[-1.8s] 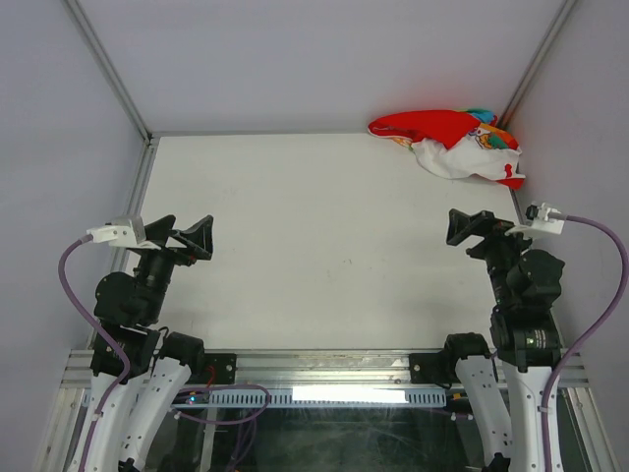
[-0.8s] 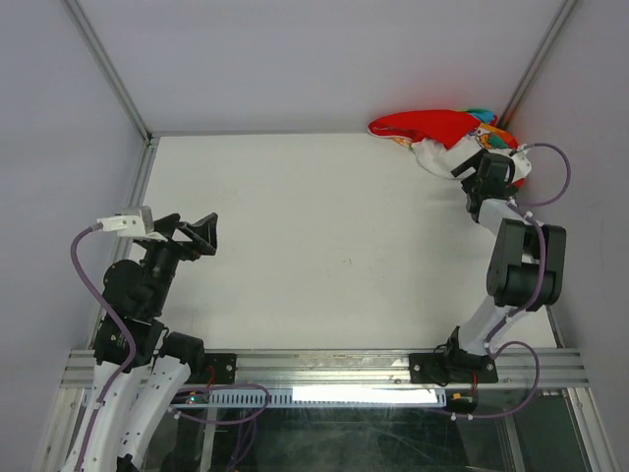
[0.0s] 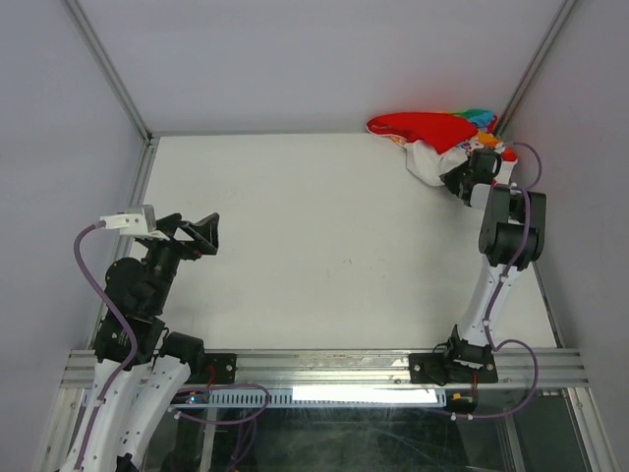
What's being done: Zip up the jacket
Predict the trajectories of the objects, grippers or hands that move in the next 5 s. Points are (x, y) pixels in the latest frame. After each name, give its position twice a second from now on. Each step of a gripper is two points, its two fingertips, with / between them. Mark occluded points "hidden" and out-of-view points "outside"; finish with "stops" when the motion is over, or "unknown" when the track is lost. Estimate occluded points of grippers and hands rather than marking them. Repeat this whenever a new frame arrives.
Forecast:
rainbow and white hooded jacket: (446, 143) (398, 175) (329, 230) (343, 231) (371, 223) (387, 216) (345, 210) (320, 223) (325, 235) (337, 237) (348, 239)
robot's left gripper: (180, 213)/(215, 212) (208, 214)/(239, 216) (233, 234)/(258, 232) (244, 246)/(266, 239) (250, 245)/(270, 237) (255, 249)/(273, 239) (252, 243)/(271, 234) (226, 192)/(250, 191) (247, 220)/(270, 216) (305, 248)/(331, 251) (328, 232)/(356, 240)
robot's right gripper: (441, 176)/(441, 176) (361, 168)/(362, 168) (304, 234)/(304, 234) (406, 186)/(406, 186) (379, 211)/(408, 208) (349, 241)/(375, 224) (340, 202)/(341, 201) (342, 135)/(342, 135) (347, 180)/(368, 179) (392, 215)/(416, 218) (389, 234)/(407, 237)

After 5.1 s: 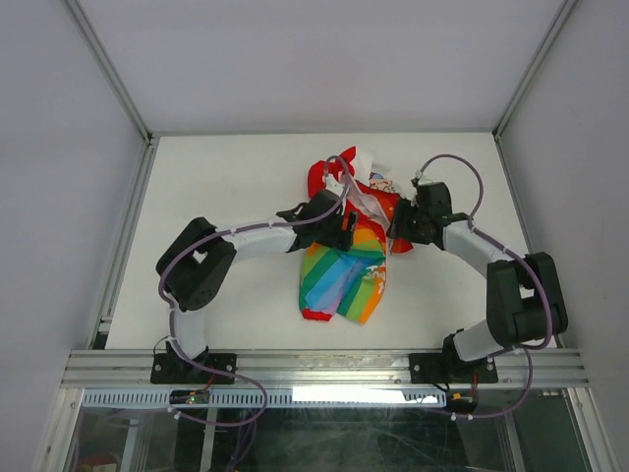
rainbow and white hooded jacket: (351, 240) (321, 229) (287, 216) (287, 217) (289, 219) (292, 220) stops
robot's left gripper: (328, 234)/(351, 241) (297, 205)/(297, 205) (211, 191)/(216, 187) (261, 229)/(277, 226) (276, 289)/(294, 290) (298, 249)/(298, 249) (300, 299)/(300, 299) (300, 294)/(301, 294) (299, 293)/(300, 293) (295, 288)/(304, 287) (299, 269)/(312, 268)
robot's right gripper: (388, 234)/(406, 236) (397, 241)/(397, 241) (380, 240)/(380, 240) (363, 256)/(363, 256) (356, 259)/(356, 259) (348, 259)/(348, 259) (354, 284)/(354, 284) (352, 285)/(361, 283) (349, 294)/(363, 289) (347, 289)/(347, 289) (333, 273)/(333, 273)

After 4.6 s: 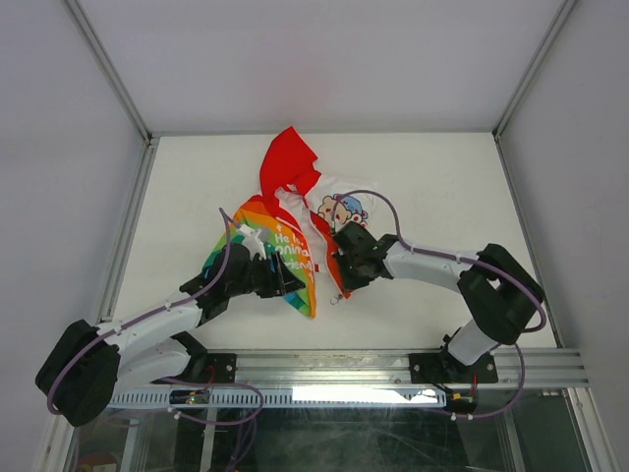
robot's left gripper: (294, 286)/(304, 284) (303, 267)/(315, 266) (320, 266)/(328, 263) (325, 258)/(325, 258) (321, 259)/(321, 259) (326, 264)/(326, 264) (321, 260)/(324, 263) (319, 263)/(322, 265) (304, 289)/(310, 291) (296, 303)/(310, 305) (294, 315)/(303, 317)
robot's right gripper: (345, 289)/(345, 289) (331, 268)/(331, 268) (327, 268)/(327, 268) (325, 269)/(328, 267) (320, 274)/(329, 262) (318, 275)/(324, 266) (320, 272)/(320, 272) (320, 270)/(320, 270) (327, 264)/(327, 264) (331, 268)/(331, 268) (334, 274)/(334, 274)

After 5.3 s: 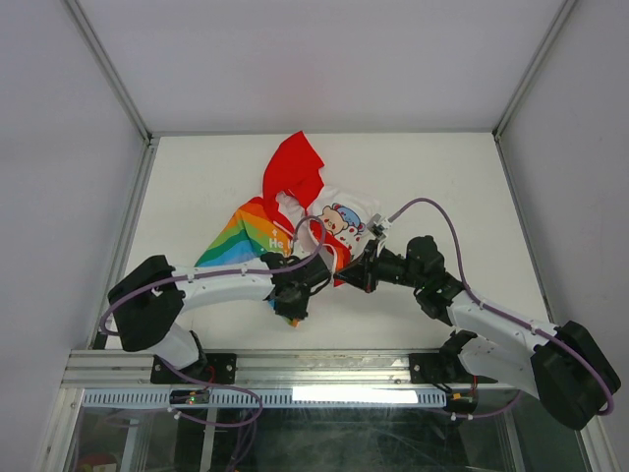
robot's left gripper: (293, 317)/(299, 318) (305, 298)/(305, 298) (310, 263)/(310, 263) (315, 260)/(315, 260) stops
robot's right gripper: (334, 274)/(334, 274) (336, 273)/(336, 273) (339, 260)/(339, 260) (331, 271)/(331, 271) (325, 274)/(325, 274) stops

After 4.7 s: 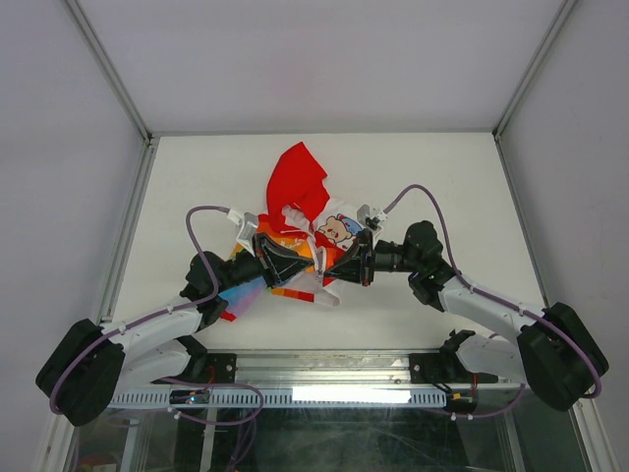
robot's left gripper: (314, 259)/(314, 259) (315, 261)/(315, 261) (315, 263)/(315, 263) (313, 264)/(313, 264) (309, 261)/(310, 263) (313, 263)/(313, 263) (315, 265)/(315, 265) (318, 275)/(318, 275) stops
robot's right gripper: (323, 272)/(323, 272) (323, 272)/(323, 272) (322, 269)/(322, 269) (321, 266)/(321, 266) (320, 262)/(320, 262) (319, 262)/(319, 262) (320, 253)/(320, 253) (330, 248)/(335, 239) (335, 287)/(338, 271) (325, 296)/(329, 279) (322, 283)/(328, 269)

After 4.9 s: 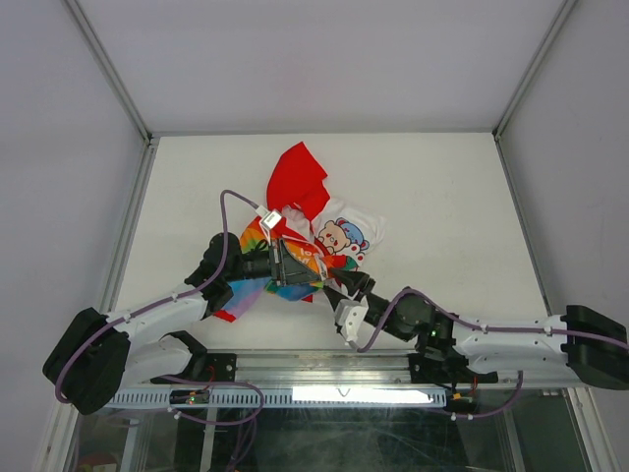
robot's right gripper: (322, 285)/(328, 270) (319, 285)/(326, 271) (327, 280)/(331, 272) (328, 283)/(328, 281) (331, 264)/(339, 250) (329, 271)/(337, 266) (326, 275)/(330, 273) (328, 271)/(331, 270) (331, 271)/(333, 270) (331, 272)/(332, 271) (327, 273)/(328, 272)

